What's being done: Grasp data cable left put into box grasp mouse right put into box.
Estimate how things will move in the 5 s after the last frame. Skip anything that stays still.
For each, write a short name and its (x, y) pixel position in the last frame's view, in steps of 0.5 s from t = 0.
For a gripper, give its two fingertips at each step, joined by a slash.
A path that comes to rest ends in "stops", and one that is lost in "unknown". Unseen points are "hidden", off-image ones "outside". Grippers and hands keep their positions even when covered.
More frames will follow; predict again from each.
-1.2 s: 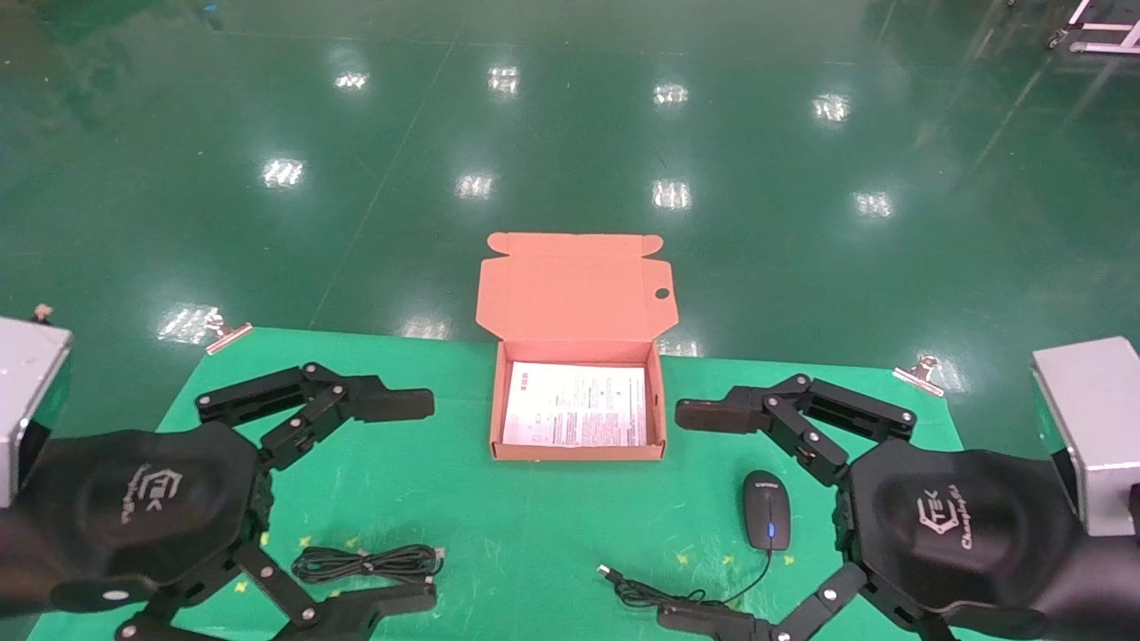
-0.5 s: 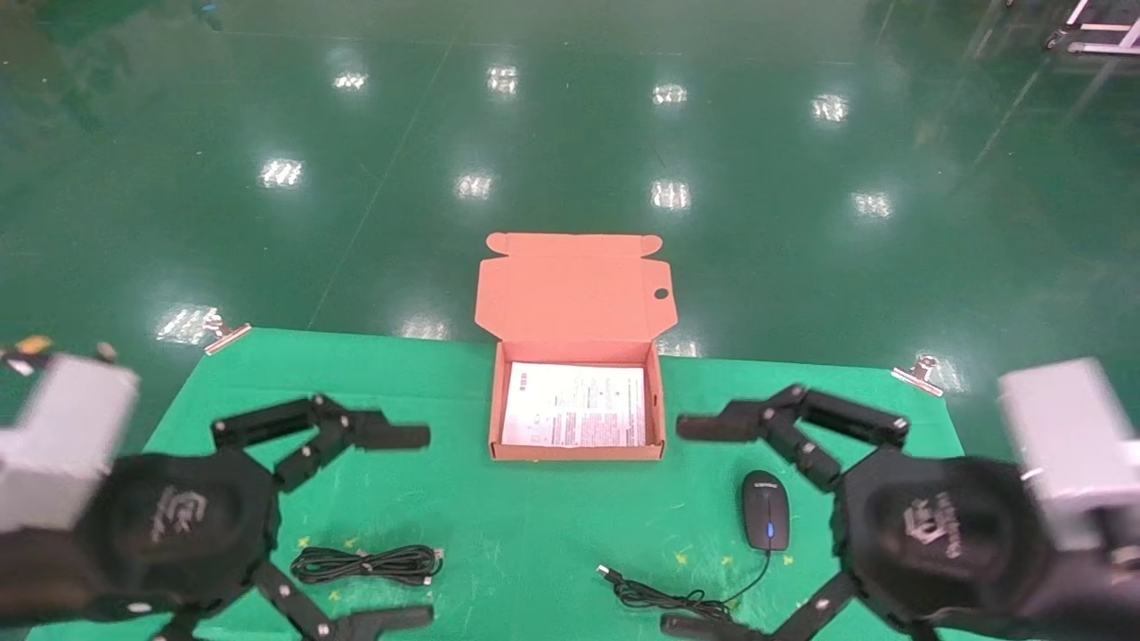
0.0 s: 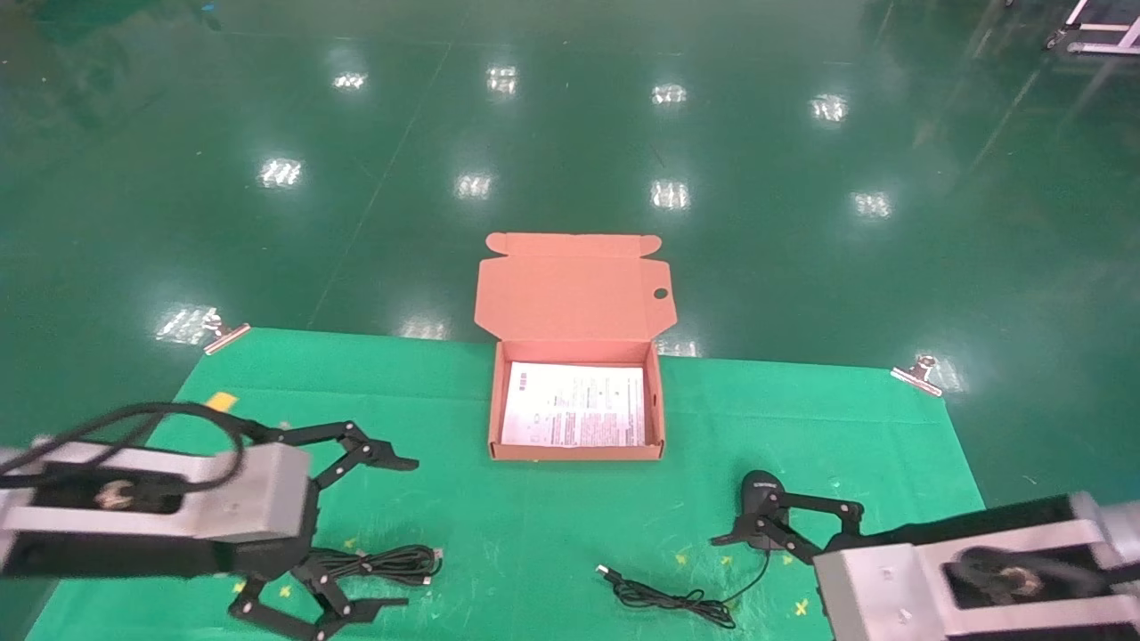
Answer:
coiled black data cable: (367, 564) (367, 564) (367, 564) (367, 564) (367, 564) (367, 564) (370, 559) (370, 557) (369, 448) (384, 308) (393, 230)
black wired mouse: (764, 513) (764, 513) (764, 513) (764, 513) (764, 513) (764, 513) (764, 513) (764, 513) (744, 447) (663, 334) (561, 260)
robot's left gripper: (403, 597)/(415, 489) (379, 574)/(401, 489) (363, 600)/(382, 522) (378, 604)/(383, 531) (375, 600)/(378, 530) (376, 596)/(379, 534) (381, 585)/(382, 546) (383, 571)/(384, 558) (382, 487)/(382, 481) (408, 312)/(407, 306) (417, 242)/(417, 236)
robot's right gripper: outside/(726, 563) outside/(770, 572) outside/(759, 585) outside/(724, 579) outside/(705, 570) (719, 639)/(703, 573) (713, 627)/(703, 587) (708, 610)/(705, 598) (726, 477)/(726, 472) (669, 249)/(669, 243) (607, 176)/(607, 171)

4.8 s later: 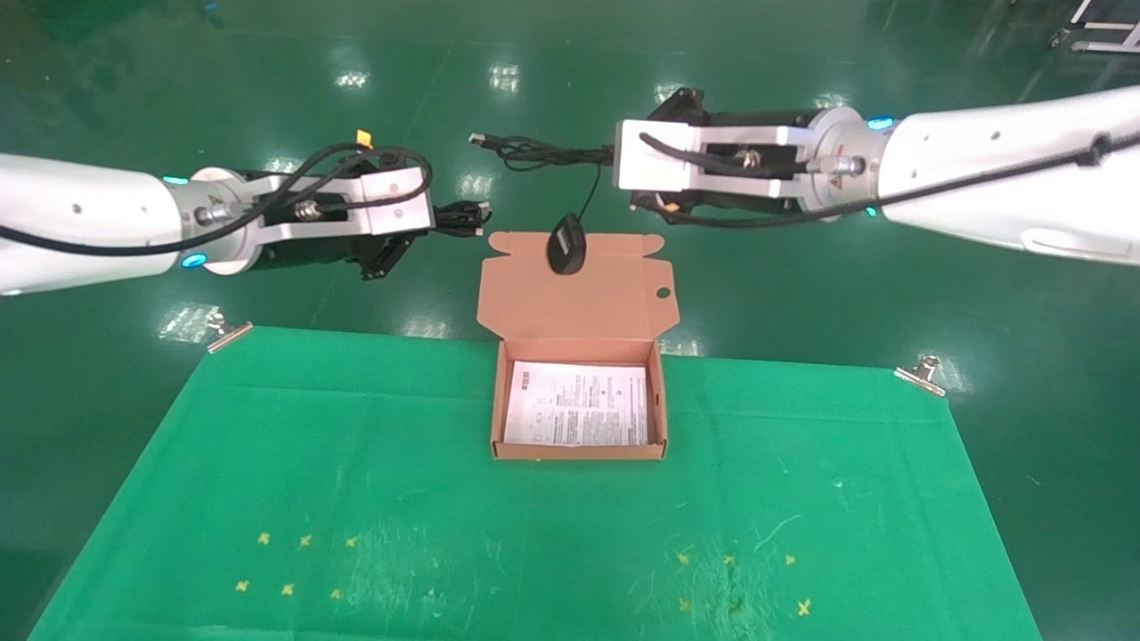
coiled black data cable: (406, 221) (374, 245) (342, 268) (310, 292) (308, 292) (351, 310) (493, 369) (577, 402) (579, 406) stops
black wired mouse: (565, 240) (555, 290) (546, 339) (536, 388) (552, 397) (568, 406) (568, 410) stops
robot's left gripper: (420, 248)/(419, 242) (396, 269)/(395, 263) (332, 302)/(332, 297) (325, 304)/(324, 298) (325, 304)/(324, 299) (368, 325)/(368, 320) (495, 371)/(495, 366) (575, 391)/(575, 386) (575, 392)/(575, 386) (541, 335)/(540, 314) (505, 303)/(495, 252)
robot's right gripper: (618, 182)/(618, 177) (598, 200)/(599, 195) (568, 256)/(568, 251) (577, 316)/(578, 312) (600, 354)/(601, 349) (599, 360)/(601, 349) (657, 344)/(665, 310) (712, 342)/(730, 279) (719, 348)/(739, 275) (724, 323)/(744, 247) (725, 317)/(742, 239)

